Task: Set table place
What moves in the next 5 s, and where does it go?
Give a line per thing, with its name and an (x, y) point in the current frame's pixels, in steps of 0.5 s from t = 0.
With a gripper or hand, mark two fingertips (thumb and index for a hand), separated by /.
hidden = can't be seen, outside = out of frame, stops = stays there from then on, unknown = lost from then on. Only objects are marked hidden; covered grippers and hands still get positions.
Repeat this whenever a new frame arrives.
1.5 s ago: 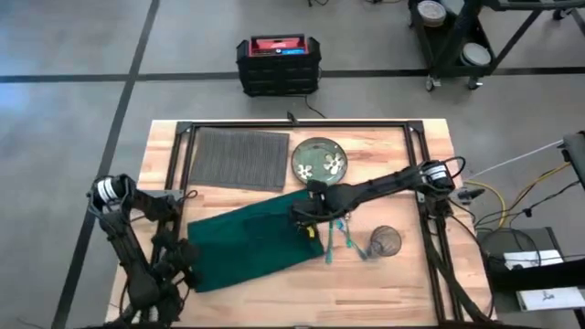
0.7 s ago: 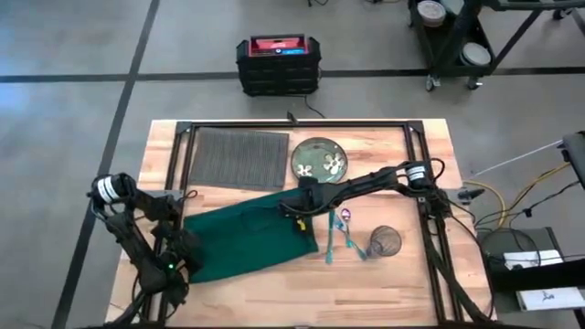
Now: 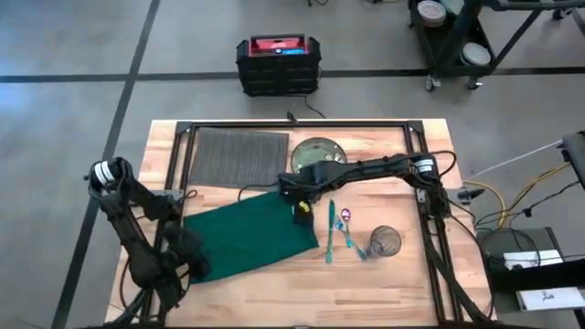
dark green cloth napkin: (250, 237) (254, 244) (258, 251) (261, 257) (261, 257) (261, 258) (261, 258) (261, 258) (261, 259) (262, 256) (257, 241)
left gripper: (202, 273)/(197, 269) (207, 272)/(202, 269) (212, 270)/(207, 269) (218, 260)/(212, 260) (219, 251)/(212, 252) (216, 254)/(210, 255) (216, 256)/(210, 257) (217, 258)/(210, 259) (218, 260)/(211, 260) (217, 258)/(210, 259) (218, 244)/(212, 246)
right gripper: (306, 226)/(299, 224) (311, 229)/(303, 228) (315, 233)/(307, 231) (319, 234)/(311, 233) (324, 237)/(316, 237) (325, 239)/(318, 239) (326, 240)/(319, 240) (328, 242)/(320, 242) (329, 243)/(322, 243) (335, 243)/(328, 242) (329, 233)/(321, 232)

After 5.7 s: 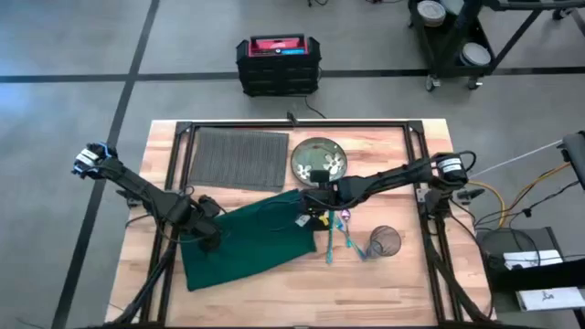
dark green cloth napkin: (249, 240) (248, 240) (248, 240) (255, 240) (257, 242) (258, 244) stops
left gripper: (212, 249)/(206, 251) (212, 249)/(206, 250) (214, 269)/(208, 271) (214, 277)/(208, 280) (217, 274)/(210, 277) (218, 264)/(211, 267) (220, 252)/(213, 253) (222, 243)/(211, 245) (221, 243)/(206, 247) (217, 247)/(206, 251) (217, 249)/(206, 252)
right gripper: (320, 229)/(312, 228) (319, 227)/(311, 226) (320, 240)/(311, 239) (328, 248)/(320, 248) (332, 256)/(324, 256) (337, 264)/(328, 266) (339, 266)/(330, 268) (341, 267)/(331, 269) (336, 255)/(327, 256) (330, 237)/(321, 237) (330, 236)/(321, 236)

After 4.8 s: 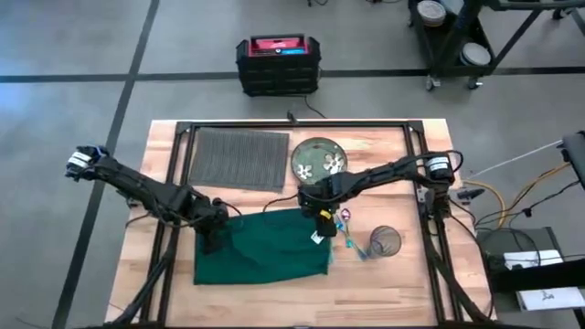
dark green cloth napkin: (261, 247) (261, 247) (261, 247) (259, 246) (253, 245) (253, 245) (253, 245) (253, 245) (255, 243) (258, 238) (261, 232)
right gripper: (330, 236)/(321, 236) (330, 236)/(322, 236) (331, 231)/(323, 231) (330, 228)/(322, 227) (327, 229)/(319, 228) (329, 237)/(321, 237) (326, 232)/(317, 231) (328, 235)/(320, 235) (330, 233)/(322, 233) (326, 227)/(318, 226) (319, 220)/(312, 219)

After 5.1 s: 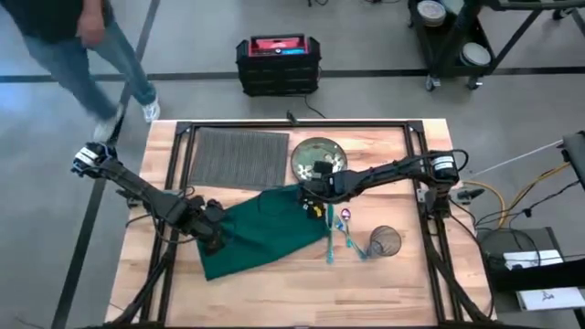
dark green cloth napkin: (261, 231) (260, 234) (250, 242) (244, 248) (256, 243) (262, 241) (265, 239) (264, 243) stops
left gripper: (216, 251)/(209, 253) (219, 274)/(212, 277) (211, 297)/(203, 301) (210, 294)/(202, 297) (207, 296)/(200, 300) (210, 285)/(203, 290) (215, 271)/(208, 275) (215, 275)/(208, 279) (224, 255)/(217, 260) (227, 251)/(221, 257) (228, 254)/(222, 259)
right gripper: (318, 218)/(311, 218) (320, 237)/(312, 236) (325, 252)/(315, 252) (313, 250)/(300, 245) (316, 238)/(304, 235) (316, 238)/(305, 236) (314, 241)/(304, 240) (311, 238)/(300, 238) (300, 219)/(289, 219) (303, 213)/(293, 213) (310, 213)/(300, 213)

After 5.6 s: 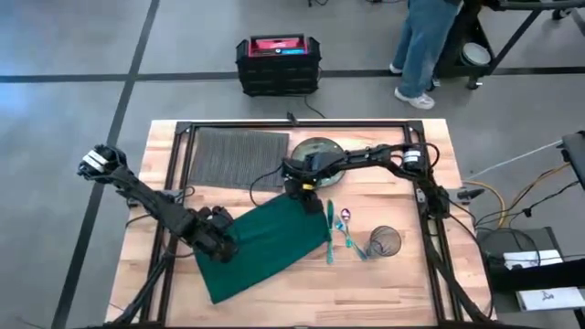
left gripper: (230, 257)/(224, 261) (241, 249)/(234, 253) (256, 232)/(249, 235) (262, 231)/(256, 233) (261, 232)/(254, 234) (260, 233)/(253, 235) (255, 235)/(249, 237) (251, 238)/(245, 240) stops
hand on the left: outside outside (384, 30)/(376, 38) (344, 8)/(335, 16) (356, 7)/(349, 14) (353, 4)/(348, 10) outside outside outside outside outside
hand on the right: outside outside outside outside outside (361, 32)/(355, 48) (283, 46)/(282, 59) (204, 61)/(209, 71) (114, 57)/(122, 66) (49, 39)/(58, 48) outside

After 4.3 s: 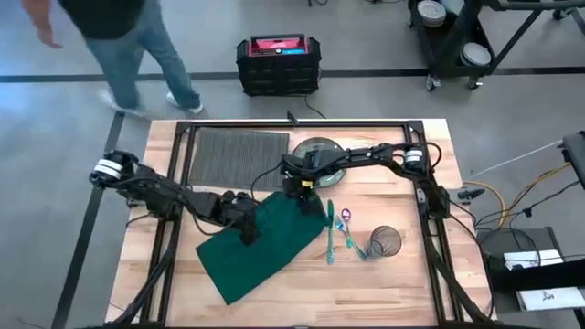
dark green cloth napkin: (263, 243) (262, 242) (257, 241) (253, 239) (254, 239) (255, 239) (251, 240) (247, 242) (242, 244) (240, 246) (237, 250)
left gripper: (253, 242)/(247, 244) (255, 242)/(249, 244) (250, 239)/(244, 240) (240, 249)/(233, 252) (229, 263)/(222, 267) (219, 273)/(212, 277) (219, 280)/(211, 285) (220, 287)/(212, 292) (221, 294)/(214, 299) (226, 297)/(220, 303) (222, 305)/(215, 311)
right gripper: (314, 213)/(306, 213) (314, 213)/(306, 213) (314, 214)/(306, 214) (317, 216)/(308, 216) (320, 217)/(310, 219) (323, 218)/(313, 221) (327, 224)/(316, 227) (331, 230)/(320, 234) (336, 236)/(323, 241) (336, 251)/(322, 256) (339, 248)/(326, 254)

